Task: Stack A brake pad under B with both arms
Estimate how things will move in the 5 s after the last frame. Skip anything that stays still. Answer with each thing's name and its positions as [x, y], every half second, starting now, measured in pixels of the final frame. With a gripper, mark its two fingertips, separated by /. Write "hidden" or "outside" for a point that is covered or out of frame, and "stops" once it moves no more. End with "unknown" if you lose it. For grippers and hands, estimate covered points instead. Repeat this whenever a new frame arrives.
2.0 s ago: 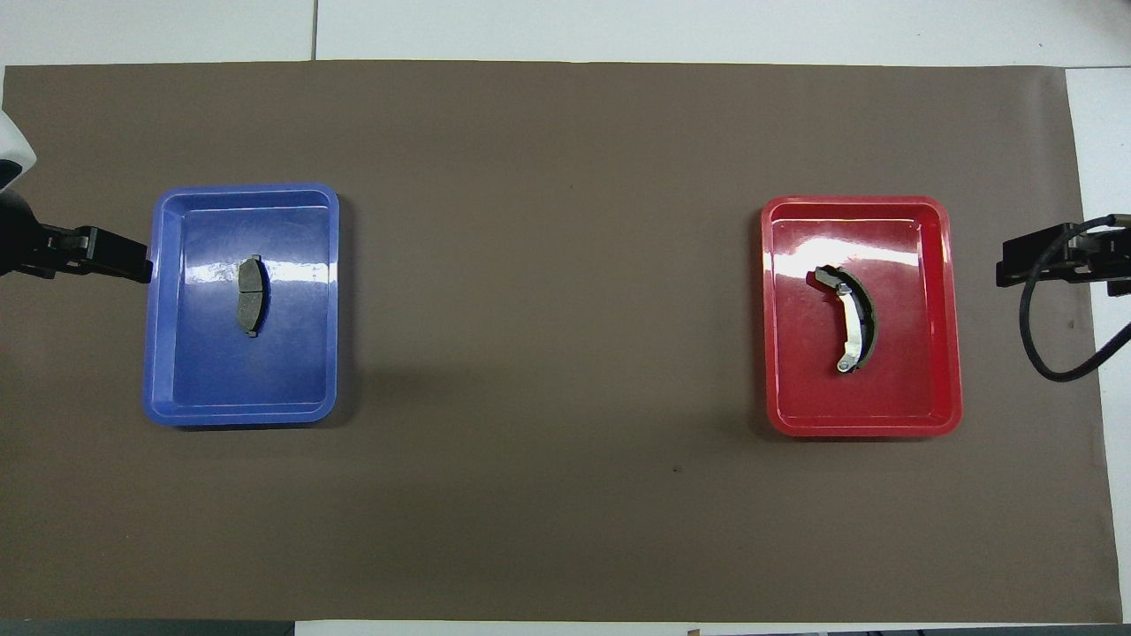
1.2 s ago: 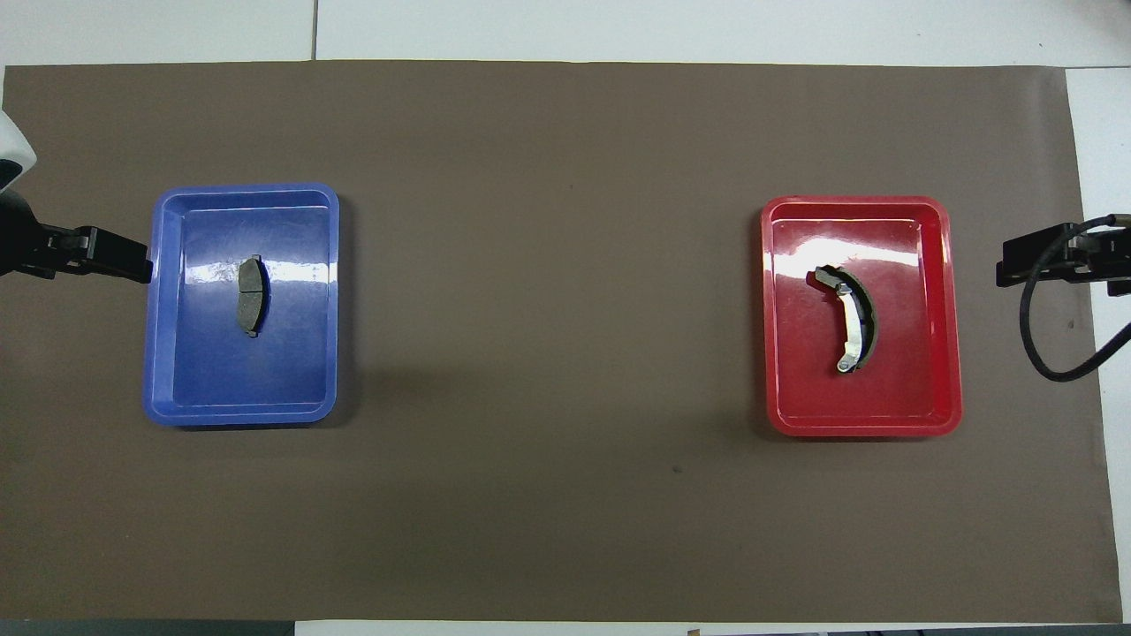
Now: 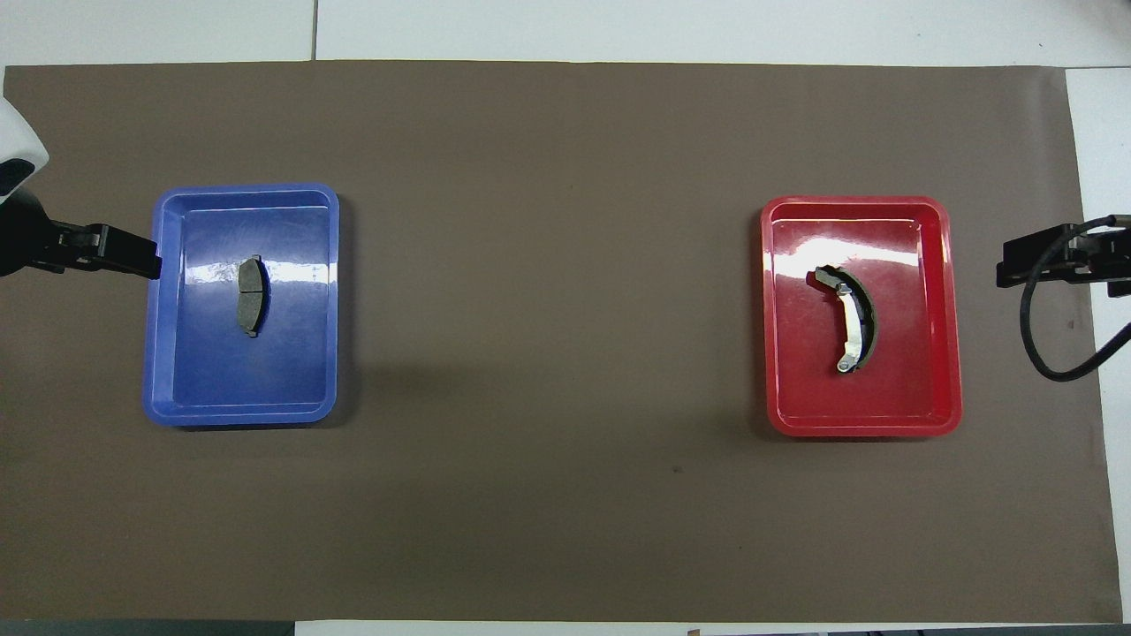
small dark grey brake pad: [251, 297] [251, 297] [251, 297] [251, 297] [251, 297] [248, 293] [289, 257] [482, 304] [519, 318] stops
curved silver and black brake shoe: [850, 318] [850, 318] [850, 318] [850, 318] [850, 318] [850, 318] [850, 318] [850, 318] [850, 318] [848, 318] [839, 297]
robot's left gripper: [145, 263]/[53, 259] [200, 261]/[120, 258] [257, 274]/[191, 271] [273, 286]/[212, 286] [271, 291]/[213, 291] [257, 287]/[231, 287] [295, 250]/[267, 248] [492, 294]/[464, 294] [531, 309]/[505, 310] [533, 297]/[480, 302] [405, 258]/[337, 257]
robot's right gripper: [1113, 282]/[1008, 274] [1113, 284]/[1008, 275] [1113, 285]/[1008, 276] [1105, 280]/[1002, 271] [992, 292]/[911, 293] [916, 302]/[851, 314] [899, 304]/[837, 315] [890, 308]/[832, 318] [885, 309]/[832, 319] [868, 313]/[841, 318] [859, 296]/[829, 298]

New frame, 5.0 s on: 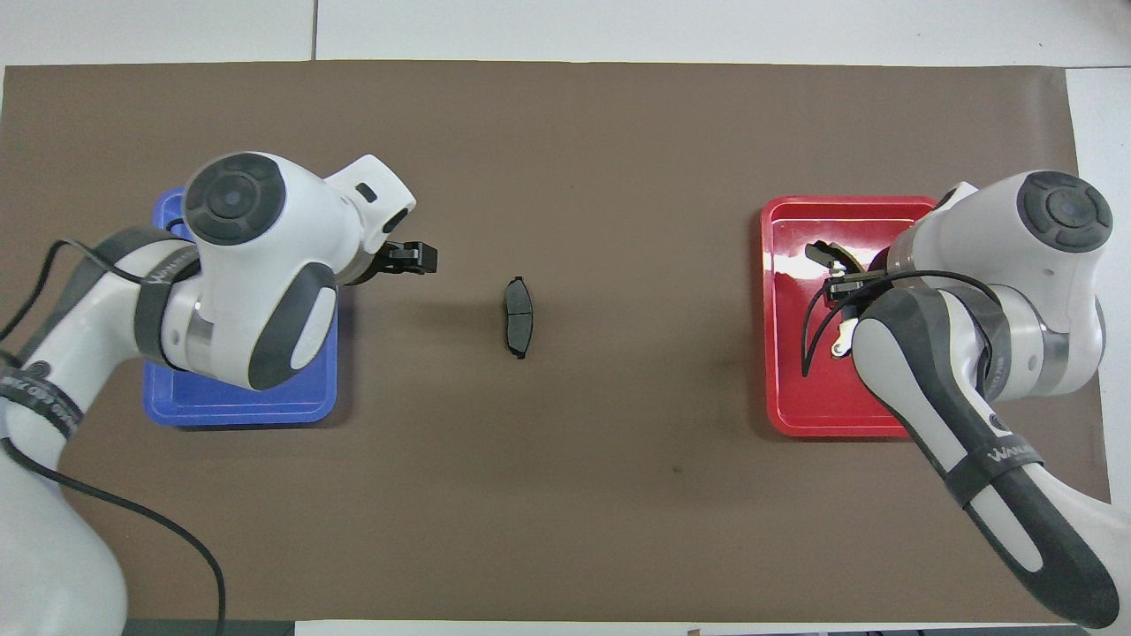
curved silver and black brake shoe: [843, 297] [697, 287] [583, 288] [538, 299] [522, 308] stops
robot's left gripper: [411, 259]/[343, 258] [214, 253]/[138, 240] [127, 283]/[42, 268] [123, 300]/[36, 285] [124, 297]/[36, 286] [126, 289]/[36, 289] [124, 279]/[33, 280] stops
robot's right gripper: [861, 297]/[831, 299] [722, 289]/[690, 291] [606, 287]/[576, 288] [562, 296]/[532, 297] [548, 306]/[519, 306] [550, 312]/[522, 312] [548, 310]/[520, 310] [547, 310]/[519, 310] [563, 307]/[506, 306] [649, 268]/[581, 259] [862, 222]/[783, 203]

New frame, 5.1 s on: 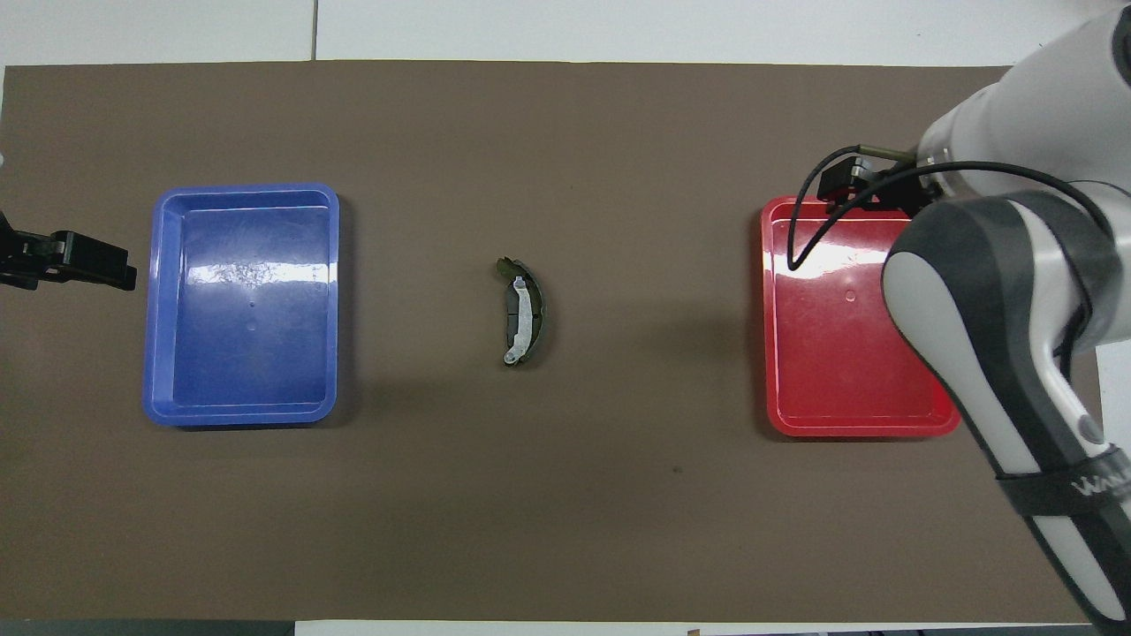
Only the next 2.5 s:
robot's right gripper: [917, 224]/[835, 204] [1104, 257]/[1003, 238] outside/[1065, 273] outside/[1038, 276] [1129, 288]/[1021, 275] [1120, 288]/[1012, 279]

